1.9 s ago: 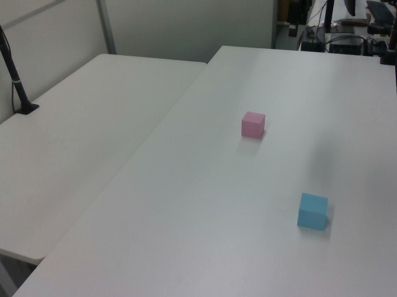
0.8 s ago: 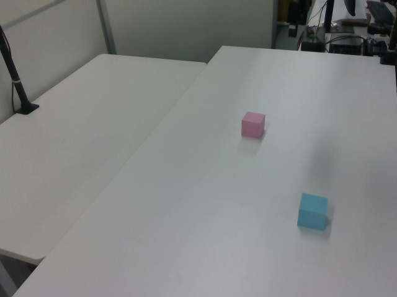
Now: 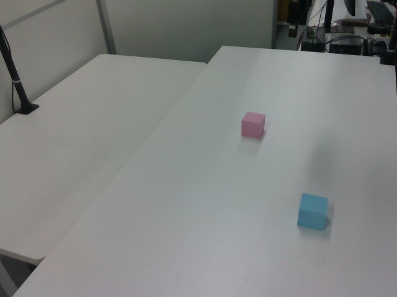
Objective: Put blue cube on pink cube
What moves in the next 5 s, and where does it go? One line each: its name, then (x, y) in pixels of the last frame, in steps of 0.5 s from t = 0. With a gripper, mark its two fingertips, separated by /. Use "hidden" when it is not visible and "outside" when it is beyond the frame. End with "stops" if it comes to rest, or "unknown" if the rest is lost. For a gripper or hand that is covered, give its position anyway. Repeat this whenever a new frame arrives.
gripper: (301, 26)/(292, 37) (301, 26)/(292, 37) (301, 26)/(292, 37) (301, 26)/(292, 37) (301, 26)/(292, 38) (301, 27)/(292, 38) (301, 27)/(292, 38) (302, 34)/(294, 46) (312, 58)/(308, 70) (328, 98)/(330, 113) (321, 154)/(318, 173)

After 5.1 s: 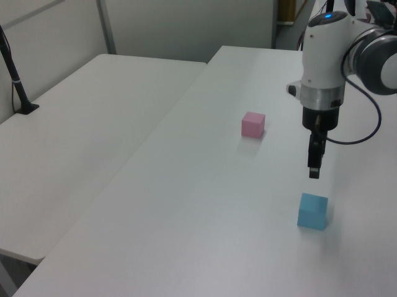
blue cube: (313, 212) (313, 212) (313, 212) (312, 211) (300, 182) (284, 118) (274, 86) (263, 86) (258, 97) (255, 104) (256, 107)
gripper: (319, 157)/(315, 177) (318, 185)/(314, 205) (315, 190)/(310, 212) (317, 200)/(311, 221) (306, 185)/(301, 198) (283, 110)/(279, 120) (283, 67)/(280, 75) (266, 80)/(260, 86) (263, 92)/(257, 98) (259, 99)/(253, 105) (260, 102)/(254, 108)

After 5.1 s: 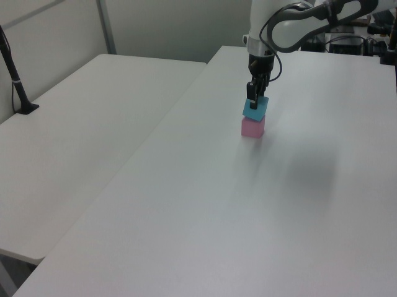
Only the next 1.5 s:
gripper: (260, 102)/(254, 109) (263, 98)/(254, 111) (262, 87)/(250, 99) (298, 33)/(285, 44)

